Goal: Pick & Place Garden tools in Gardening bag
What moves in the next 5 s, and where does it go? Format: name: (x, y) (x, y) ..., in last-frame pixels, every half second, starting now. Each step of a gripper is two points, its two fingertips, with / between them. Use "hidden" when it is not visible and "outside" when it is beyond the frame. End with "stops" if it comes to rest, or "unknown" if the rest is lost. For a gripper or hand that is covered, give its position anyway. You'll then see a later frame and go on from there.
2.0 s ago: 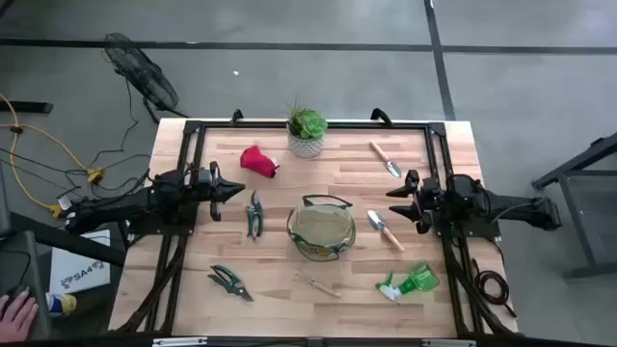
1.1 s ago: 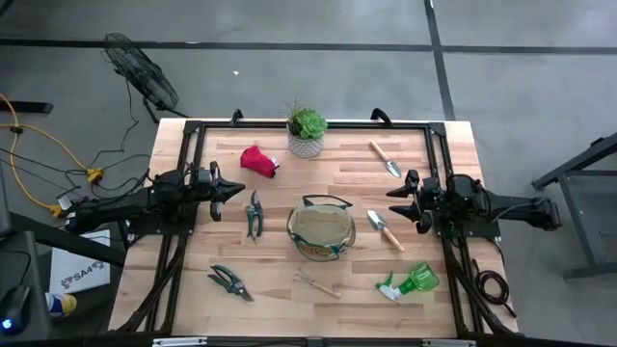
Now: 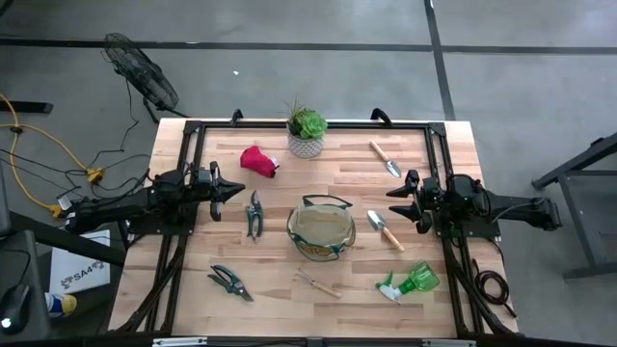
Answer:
robot's right gripper: (388, 208)/(386, 195) (388, 208)/(386, 195) (388, 206)/(386, 193) (387, 201)/(387, 187) (391, 205)/(386, 200) (390, 195)/(387, 193) (385, 196)/(389, 197) (389, 232)/(400, 231) (395, 251)/(407, 246) (394, 249)/(405, 241) (397, 248)/(408, 240)

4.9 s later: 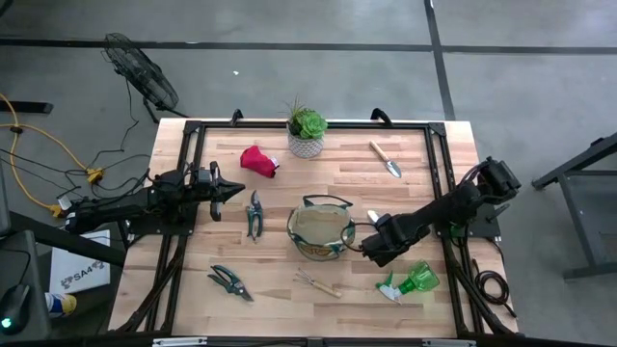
wide trowel with wooden handle: (385, 229) (384, 229) (384, 229) (384, 229) (384, 229) (385, 229) (390, 226) (395, 222) (387, 211) (375, 201) (360, 191)
robot's right gripper: (396, 248)/(406, 241) (401, 250)/(411, 242) (399, 244)/(410, 237) (403, 249)/(414, 242) (400, 249)/(411, 242) (396, 243)/(404, 237) (404, 247)/(407, 244) (404, 249)/(407, 247) (392, 239)/(394, 239) (377, 233)/(379, 233) (362, 213)/(364, 214)

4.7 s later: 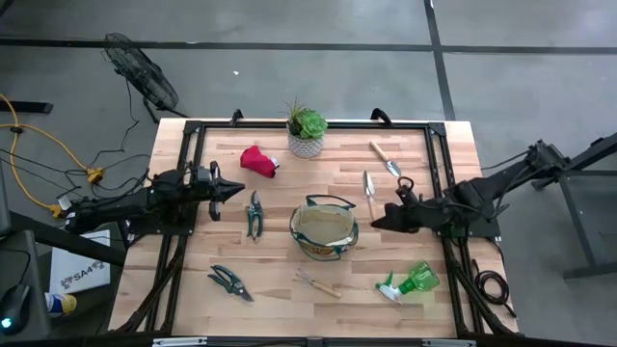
wide trowel with wooden handle: (370, 197) (353, 188) (336, 179) (330, 173) (329, 172) (329, 173) (328, 173) (323, 170) (308, 154) (302, 149) (302, 149)
robot's left gripper: (244, 186)/(244, 186) (241, 184)/(241, 185) (260, 165)/(260, 181) (298, 160)/(296, 176) (323, 171)/(322, 180) (335, 172)/(333, 179) (334, 174)/(333, 176) (327, 166)/(327, 169) (310, 148)/(312, 152) (307, 147)/(310, 151) (304, 145)/(307, 148)
robot's right gripper: (370, 225)/(372, 225) (354, 208)/(355, 209) (332, 208)/(333, 209) (326, 199)/(326, 200) (326, 199)/(326, 201) (326, 201)/(326, 202) (326, 201)/(326, 202) (329, 203)/(328, 204) (345, 189)/(344, 187) (350, 170)/(350, 165) (341, 151)/(345, 146)

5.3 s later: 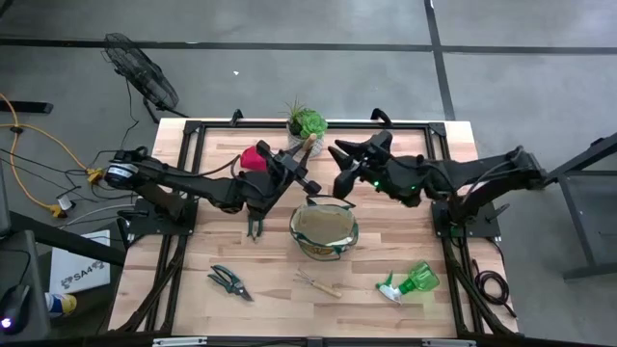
wide trowel with wooden handle: (305, 148) (305, 148) (305, 146) (306, 144) (306, 143) (307, 142) (308, 142) (309, 143) (325, 145) (335, 169) (335, 209)
robot's left gripper: (307, 141)/(311, 145) (305, 142)/(309, 145) (302, 140)/(306, 143) (302, 139)/(306, 142) (303, 137)/(307, 141) (303, 137)/(307, 141) (303, 137)/(307, 140) (303, 138)/(309, 144) (289, 141)/(295, 147) (258, 144)/(265, 152) (244, 169)/(248, 178)
robot's right gripper: (329, 148)/(334, 142) (311, 158)/(320, 148) (309, 153)/(322, 141) (307, 144)/(318, 135) (306, 144)/(318, 136) (309, 140)/(313, 137) (310, 138)/(313, 136) (309, 140)/(312, 138) (337, 130)/(340, 128) (354, 164)/(356, 161) (341, 218)/(343, 215)

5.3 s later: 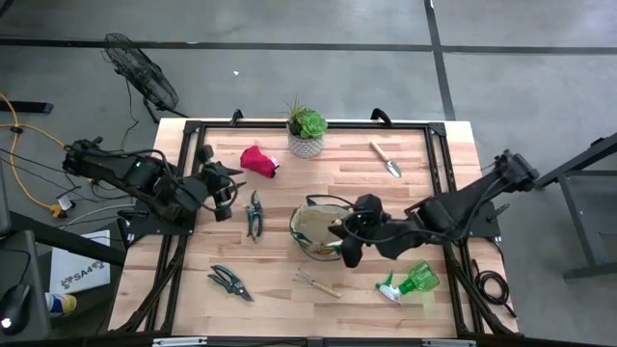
beige gardening bag with green handles: (324, 227) (324, 227) (324, 227) (325, 226) (328, 222) (331, 218) (330, 215) (329, 211) stops
robot's left gripper: (244, 173)/(246, 182) (245, 185)/(247, 193) stops

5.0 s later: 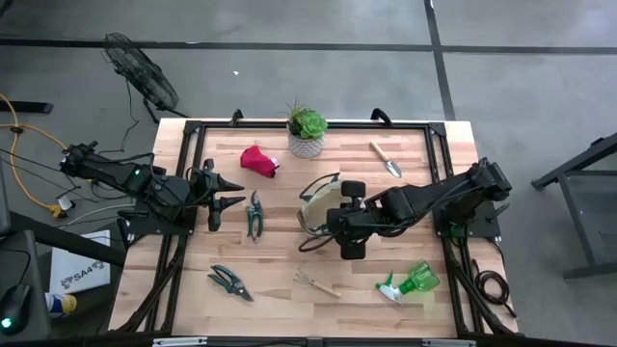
beige gardening bag with green handles: (331, 208) (331, 207) (331, 206) (330, 204) (326, 201) (320, 199) (314, 200) (314, 200) (315, 197) stops
robot's right gripper: (336, 221)/(336, 218) (336, 222)/(335, 219) (337, 217)/(336, 214) (335, 216)/(334, 213) (328, 219)/(327, 216) (321, 213)/(322, 210) (313, 211)/(314, 209) (311, 213)/(312, 211) (308, 208)/(309, 206) (309, 210)/(311, 205) (310, 210)/(314, 199)

